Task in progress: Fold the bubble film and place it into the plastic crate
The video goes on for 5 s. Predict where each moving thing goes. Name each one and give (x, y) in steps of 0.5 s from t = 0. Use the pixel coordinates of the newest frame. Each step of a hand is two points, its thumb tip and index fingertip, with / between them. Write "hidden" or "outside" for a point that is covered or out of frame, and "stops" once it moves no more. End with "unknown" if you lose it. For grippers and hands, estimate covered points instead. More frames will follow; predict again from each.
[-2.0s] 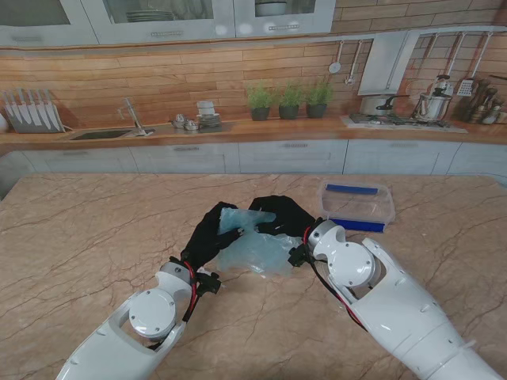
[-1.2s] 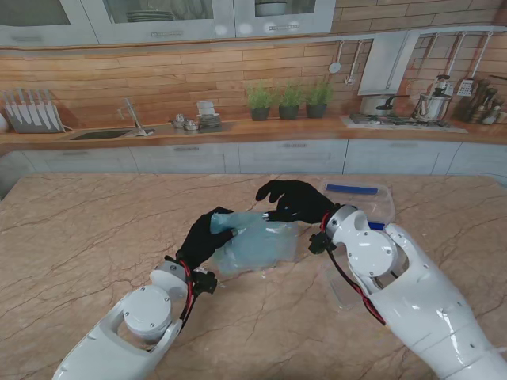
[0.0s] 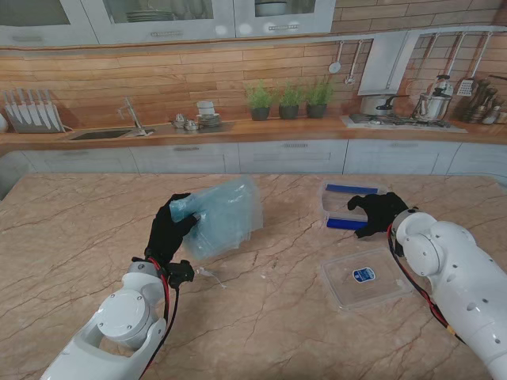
blue bubble film: (219, 215) (217, 215) (208, 209) (202, 208) (202, 208) (202, 208) (201, 208) (202, 207) (204, 207) (222, 201) (246, 194)
clear plastic crate with blue latches: (356, 206) (350, 207) (310, 206) (273, 214) (266, 222) (260, 219) stops
left hand: (196, 216)/(191, 195) (194, 216)/(188, 194) (184, 212)/(175, 190) (179, 210)/(170, 188) (179, 210)/(170, 188) (179, 210)/(170, 188) (178, 208)/(168, 187) (179, 208)/(170, 187) (181, 207)/(172, 187) (202, 198)/(194, 179) (229, 187)/(224, 170)
right hand: (356, 234)/(349, 207) (344, 225)/(338, 210) (305, 219)/(299, 210) (268, 228)/(262, 219) (259, 239)/(254, 229) (252, 236)/(246, 224) (249, 230)/(243, 215) (265, 232)/(264, 211) (288, 236)/(292, 209) (298, 243)/(304, 211) (308, 246)/(315, 213)

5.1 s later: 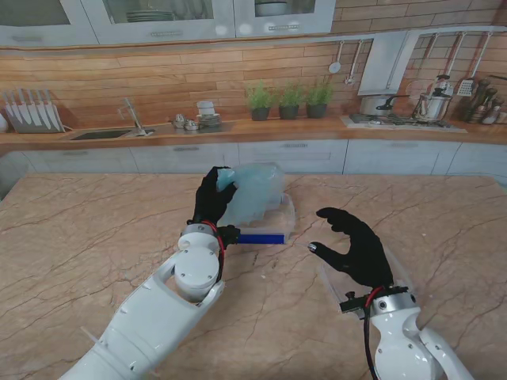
blue bubble film: (251, 192) (261, 200) (265, 203) (266, 204) (261, 206) (259, 210) (258, 213) (257, 214) (257, 214) (256, 216) (254, 218)
left hand: (235, 185)/(230, 168) (249, 191)/(240, 176) (256, 192)/(237, 181) (254, 188)/(239, 183) (247, 191)/(234, 186) (246, 203)/(237, 190) (245, 210)/(241, 192) (245, 211)/(241, 192) (250, 213)/(243, 192) (258, 215)/(249, 192) (255, 202)/(247, 187)
right hand: (311, 246)/(317, 213) (311, 244)/(318, 213) (311, 243)/(318, 212) (311, 242)/(318, 212) (306, 242)/(312, 212) (291, 235)/(292, 209) (274, 222)/(273, 202) (259, 207)/(257, 191) (252, 205)/(251, 191) (252, 207)/(252, 195) (249, 217)/(247, 199)

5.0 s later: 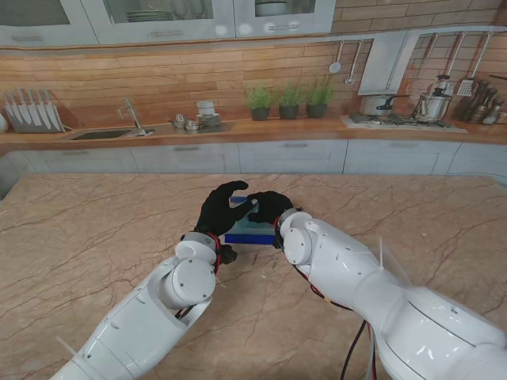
left hand: (255, 202)/(247, 186) (254, 207)/(253, 201) (261, 213)/(254, 206) (263, 214)/(258, 209) (263, 210)/(258, 204) (262, 206)/(256, 198) (257, 205)/(252, 196) (250, 206)/(246, 196) (238, 229)/(234, 216) (229, 258)/(219, 252) (228, 268)/(217, 262)
right hand: (249, 217)/(247, 199) (246, 226)/(248, 205) (248, 225)/(246, 206) (256, 219)/(246, 200) (250, 223)/(243, 205) (243, 227)/(240, 210) (242, 225)/(240, 204) (243, 217)/(240, 192) (297, 211)/(300, 188) (366, 241)/(378, 228) (388, 260)/(405, 251)

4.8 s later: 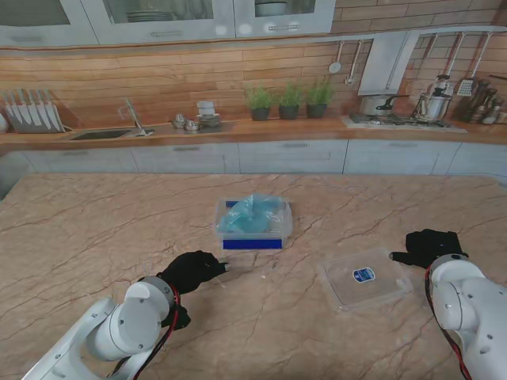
clear plastic lid with blue label: (367, 278) (365, 277) (337, 294) (310, 300) (286, 299) (271, 292) (266, 289) (263, 288) stops
left hand: (227, 267)/(216, 261) (230, 270)/(217, 264) (248, 284)/(233, 282) (254, 288)/(239, 289) (253, 281)/(237, 285) (243, 276)/(227, 280) (236, 275)/(221, 278) (236, 271)/(219, 275) (235, 266)/(217, 273) (234, 266)/(215, 275) (233, 268)/(215, 277)
right hand: (391, 256)/(408, 247) (383, 268)/(398, 259) (357, 283)/(372, 275) (333, 295)/(350, 287) (313, 292)/(328, 287) (296, 280)/(312, 279) (289, 274)/(306, 274) (283, 271)/(303, 272) (281, 271)/(301, 271) (279, 268)/(300, 269) (280, 266)/(301, 268)

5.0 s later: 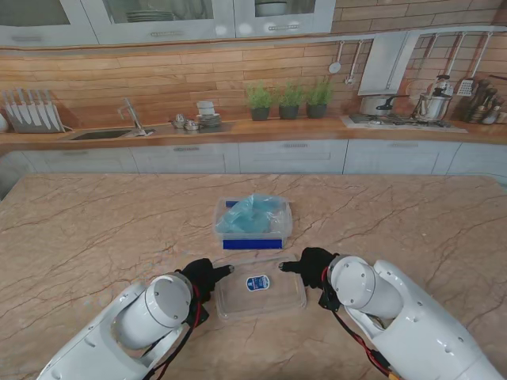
clear plastic lid with blue label: (260, 287) (258, 278) (252, 244) (247, 217) (250, 213) (257, 212) (256, 213) (253, 213) stops
left hand: (233, 268)/(215, 277) (229, 257)/(212, 268) (223, 222)/(206, 233) (219, 192)/(203, 204) (223, 190)/(208, 203) (231, 189)/(216, 202) (231, 187)/(216, 201) (229, 188)/(214, 201) (227, 194)/(213, 204) (226, 204)/(212, 211) (224, 211)/(211, 217)
right hand: (280, 266)/(301, 268) (279, 259)/(299, 260) (272, 227)/(293, 229) (268, 202)/(288, 205) (269, 192)/(289, 199) (277, 193)/(297, 199) (277, 198)/(295, 203) (274, 201)/(292, 207) (275, 204)/(293, 210) (278, 205)/(294, 213) (283, 202)/(297, 212)

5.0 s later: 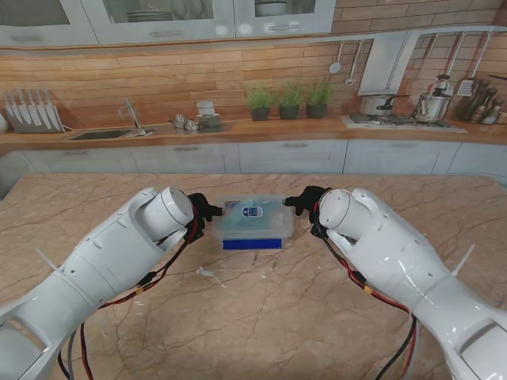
blue bubble film: (251, 218) (250, 218) (250, 218) (248, 228) (242, 241) (241, 246) (247, 246) (249, 246) (250, 245) stops
clear plastic crate with blue latches: (253, 223) (252, 224) (252, 224) (248, 232) (242, 243) (241, 248) (247, 250) (250, 250) (251, 249) stops
clear plastic lid with blue label: (253, 216) (251, 217) (251, 217) (248, 226) (242, 238) (241, 243) (247, 244) (250, 245) (251, 245) (252, 245) (255, 245)
left hand: (224, 211)/(211, 217) (219, 211)/(207, 215) (217, 209)/(202, 213) (211, 224)/(199, 230) (209, 238)/(198, 247) (217, 237)/(205, 248) (229, 240)/(214, 249) (233, 241)/(218, 250) (235, 242)/(220, 252) (237, 242)/(221, 253) (239, 244)/(225, 255)
right hand: (284, 202)/(297, 211) (277, 188)/(288, 192) (267, 188)/(278, 191) (264, 207)/(276, 205) (261, 232)/(273, 228) (261, 245)/(273, 242) (269, 243)/(281, 246) (269, 232)/(282, 241) (259, 227)/(279, 237) (260, 225)/(280, 235) (261, 226)/(282, 234)

